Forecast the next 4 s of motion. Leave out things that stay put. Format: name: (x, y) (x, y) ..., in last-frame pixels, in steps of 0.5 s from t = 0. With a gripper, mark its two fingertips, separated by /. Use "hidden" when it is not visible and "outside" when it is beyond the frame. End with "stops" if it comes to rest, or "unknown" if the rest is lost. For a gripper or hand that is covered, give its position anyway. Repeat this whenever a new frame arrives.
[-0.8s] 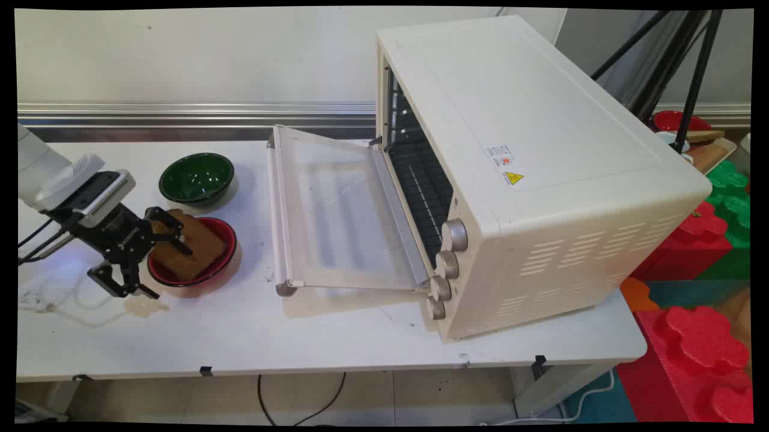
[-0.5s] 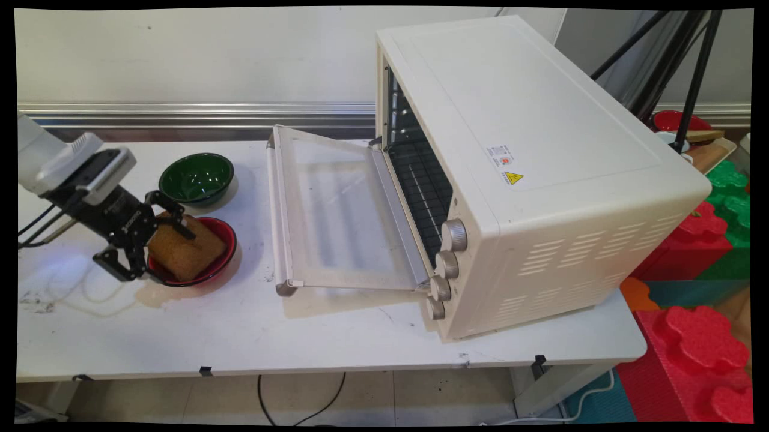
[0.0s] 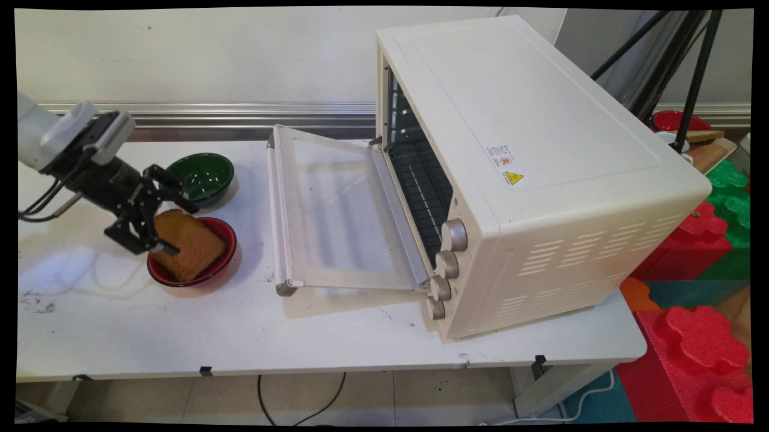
glass oven door: (339, 211) (339, 211) (339, 211) (339, 211) (339, 211) (340, 208) (344, 201) (353, 189) (361, 181)
black robot gripper: (177, 252)/(197, 210) (199, 225)/(211, 186) (226, 220)/(233, 192) (254, 216)/(257, 200) (267, 211)/(268, 202) (274, 197)/(274, 191) (287, 179)/(287, 173) (309, 159)/(309, 153) (326, 146)/(326, 140)

